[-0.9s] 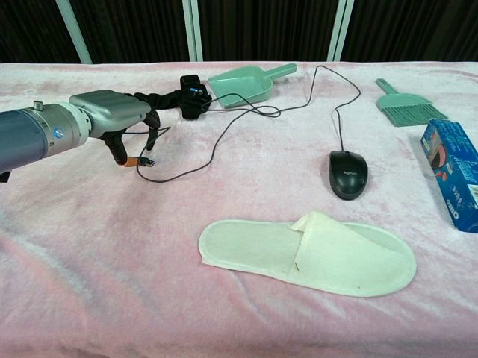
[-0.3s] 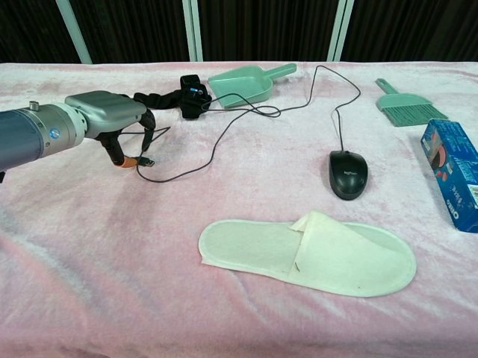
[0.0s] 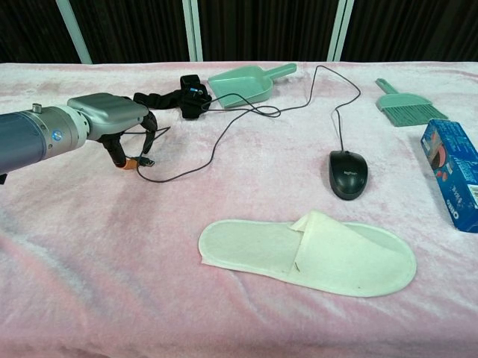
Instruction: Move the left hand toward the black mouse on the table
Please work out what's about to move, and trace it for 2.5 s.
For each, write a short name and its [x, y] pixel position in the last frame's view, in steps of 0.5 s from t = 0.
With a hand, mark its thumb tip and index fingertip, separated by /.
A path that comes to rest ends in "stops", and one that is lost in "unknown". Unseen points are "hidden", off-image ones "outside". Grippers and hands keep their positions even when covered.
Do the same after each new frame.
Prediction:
black USB plug of the mouse cable: [144, 161] [144, 161] [143, 162] [112, 131] [130, 99] [211, 88]
five-fingered robot hand with orange thumb tip: [137, 164]/[144, 153] [139, 166]/[143, 157] [139, 166]/[142, 162] [109, 136]/[114, 130] [126, 107]/[131, 95] [207, 101]/[214, 83]

